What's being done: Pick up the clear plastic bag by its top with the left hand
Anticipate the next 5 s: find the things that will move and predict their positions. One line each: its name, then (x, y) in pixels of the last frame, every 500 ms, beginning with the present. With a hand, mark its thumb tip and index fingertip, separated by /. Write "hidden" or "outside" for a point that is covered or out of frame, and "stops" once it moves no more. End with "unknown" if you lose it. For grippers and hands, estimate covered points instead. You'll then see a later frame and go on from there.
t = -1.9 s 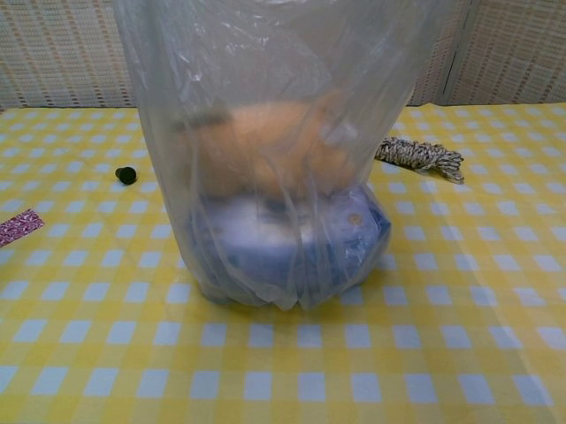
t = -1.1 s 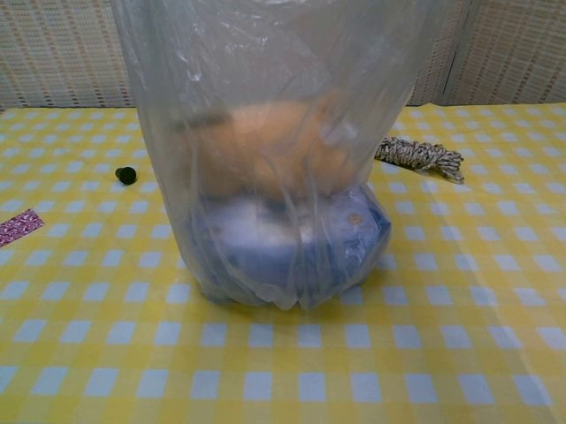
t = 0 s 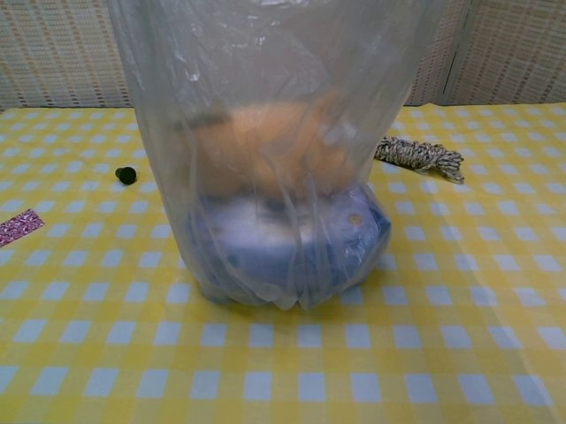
clear plastic bag holding an orange toy and a blue pack: (278, 143) (278, 143) (278, 145) (272, 145) (268, 144) (265, 143) (264, 143) (265, 143) (268, 143) (273, 144) (279, 147)
left robot hand: outside outside outside outside outside outside outside (68, 16)/(149, 0) (107, 20)/(189, 0) (144, 33)/(226, 0) (173, 65)/(252, 0)

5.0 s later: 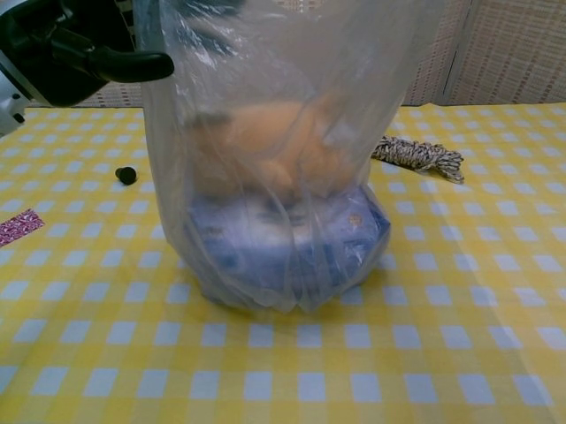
clear plastic bag holding an orange toy and a blue pack: (279, 147) (275, 148) (275, 156) (276, 163) (279, 162) (282, 164) (283, 171) stops
left robot hand: (173, 65)/(252, 0) (166, 20)/(271, 0) (198, 50)/(298, 8) (240, 83)/(327, 13) (279, 35)/(354, 0) (315, 11)/(388, 0) (350, 37)/(408, 0) (351, 80)/(406, 6) (348, 97)/(407, 22) (379, 83)/(442, 10) (392, 29)/(458, 0)

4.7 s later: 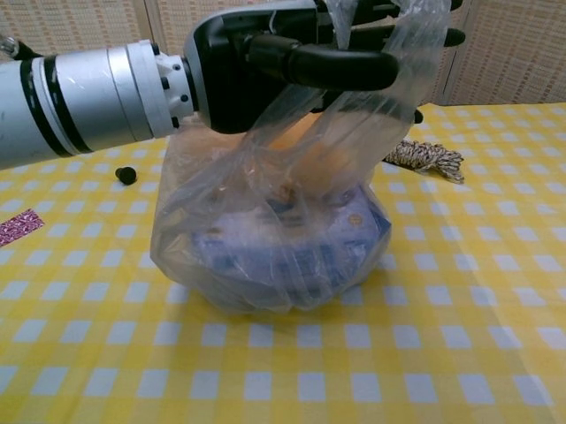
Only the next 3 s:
clear plastic bag holding an orange toy and a blue pack: (283, 177) (286, 172) (290, 169) (288, 165) (276, 168) (264, 155) (187, 102)
left robot hand: (397, 72)/(462, 0) (389, 0)/(455, 0) (421, 0)/(490, 0) (398, 0)/(451, 0) (323, 0)/(354, 0) outside outside

